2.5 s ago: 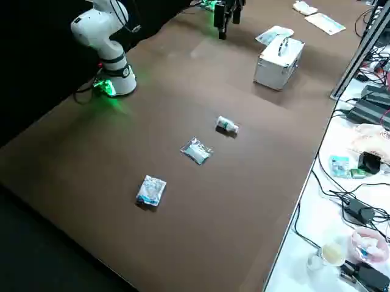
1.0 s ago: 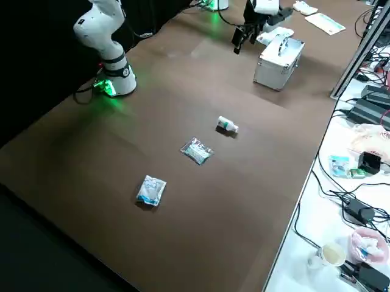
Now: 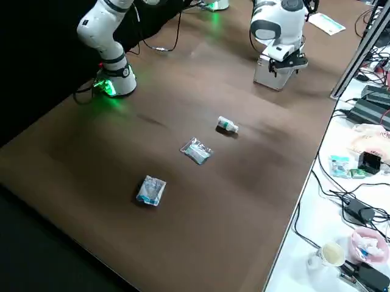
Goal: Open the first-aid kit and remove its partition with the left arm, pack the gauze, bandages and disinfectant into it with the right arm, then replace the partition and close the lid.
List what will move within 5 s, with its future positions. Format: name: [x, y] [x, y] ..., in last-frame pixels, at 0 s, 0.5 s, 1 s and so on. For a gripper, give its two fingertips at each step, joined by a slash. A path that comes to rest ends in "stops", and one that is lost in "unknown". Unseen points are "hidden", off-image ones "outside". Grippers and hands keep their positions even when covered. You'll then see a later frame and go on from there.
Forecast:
robot's left gripper: [308, 18]/[291, 15] [298, 26]/[281, 23] [294, 33]/[277, 29] [291, 39]/[275, 36] [289, 41]/[278, 39] [287, 40]/[283, 39] [287, 40]/[285, 39] [287, 40]/[285, 39] [287, 40]/[285, 39] [287, 37]/[284, 37] [284, 33]/[282, 33]
robot's right gripper: [276, 75]/[295, 71] [278, 82]/[296, 82] [277, 80]/[295, 80] [274, 80]/[291, 79] [271, 82]/[288, 80] [269, 81]/[286, 81] stops

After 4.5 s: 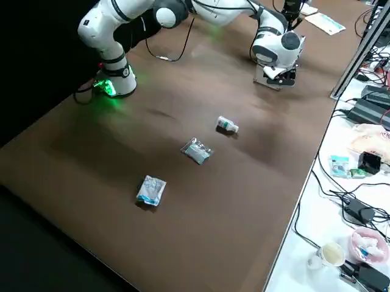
silver first-aid kit: [279, 63] [279, 60] [278, 58] [278, 56] [278, 55] [278, 54] stops
robot's left gripper: [286, 36]/[284, 36] [284, 33]/[282, 32] [281, 29]/[278, 29] [277, 27]/[274, 26] [273, 26]/[269, 24] [269, 27]/[264, 24] [263, 28]/[259, 25] [261, 29]/[254, 23] [260, 27]/[252, 21] [249, 13]/[241, 5] outside

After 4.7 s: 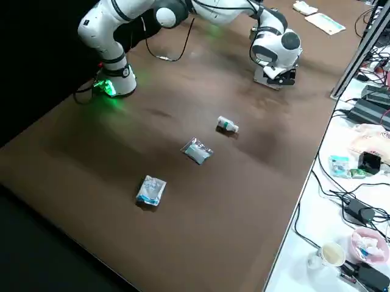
robot's left gripper: [252, 8]/[243, 0] outside outside [288, 4]/outside [289, 18]/[292, 15] [286, 32]/[292, 28] [283, 40]/[290, 37] [277, 48]/[284, 45] [274, 54]/[280, 51] [275, 55]/[280, 52] [275, 55]/[278, 54]
robot's right gripper: [270, 79]/[286, 79] [270, 79]/[286, 79] [275, 75]/[292, 75] [269, 72]/[287, 69] [256, 72]/[274, 64] [230, 106]/[241, 95] [223, 125]/[232, 114] [217, 130]/[224, 120] [218, 128]/[223, 122] stops

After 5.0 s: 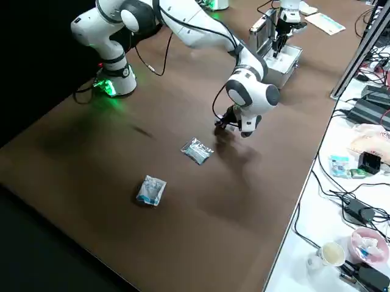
white partition tray: [280, 58] [280, 56] [281, 53] [285, 46] [304, 21] [311, 30] [317, 39] [317, 45] [316, 48] stops
white disinfectant bottle: [225, 123] [226, 122] [226, 121] [229, 117] [241, 97] [257, 78] [273, 59] [276, 61] [275, 64] [275, 65] hidden
robot's left gripper: [275, 55]/[278, 54] [277, 54]/[278, 54] [278, 54]/[278, 54] [281, 40]/[281, 40] [301, 19]/[301, 18] [315, 9]/[315, 9] [317, 29]/[317, 29] [317, 39]/[317, 39] [315, 42]/[317, 40] [320, 23]/[325, 16] outside
robot's right gripper: [218, 125]/[222, 119] [218, 124]/[222, 118] [218, 123]/[222, 118] [219, 121]/[224, 115] [230, 100]/[235, 95] [258, 68]/[264, 63] [275, 58]/[281, 53] [270, 64]/[277, 60] [269, 64]/[278, 58] [268, 72]/[278, 67] [243, 92]/[253, 87]

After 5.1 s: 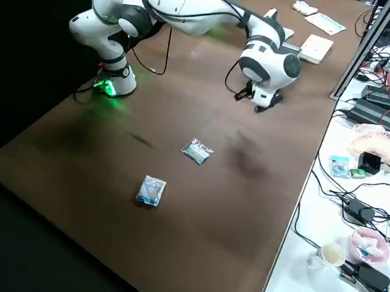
clear bag of bandages: [197, 151] [197, 151] [197, 151] [197, 151] [197, 151] [196, 151] [196, 151] [198, 147] [202, 138] [224, 107] [255, 71]
robot's right gripper: [240, 95]/[249, 90] [207, 133]/[216, 126] [195, 146]/[204, 138] [196, 154]/[205, 146] [195, 154]/[203, 147] [194, 155]/[202, 148] [197, 152]/[200, 150] [197, 151]/[198, 150] [199, 144]/[200, 144] [220, 112]/[220, 112] [257, 68]/[258, 68]

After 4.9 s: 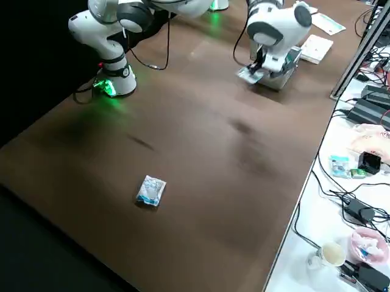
clear bag of bandages: [250, 74] [269, 63] [285, 54] [283, 59] [282, 61] stops
robot's right gripper: [247, 77]/[247, 77] [282, 54]/[283, 53] [289, 54]/[289, 54] [285, 52]/[286, 53] [283, 54]/[291, 55] [284, 67]/[293, 66] [263, 75]/[272, 73] [226, 114]/[235, 109] [184, 158]/[190, 150] [159, 182]/[164, 173] [155, 190]/[160, 181]

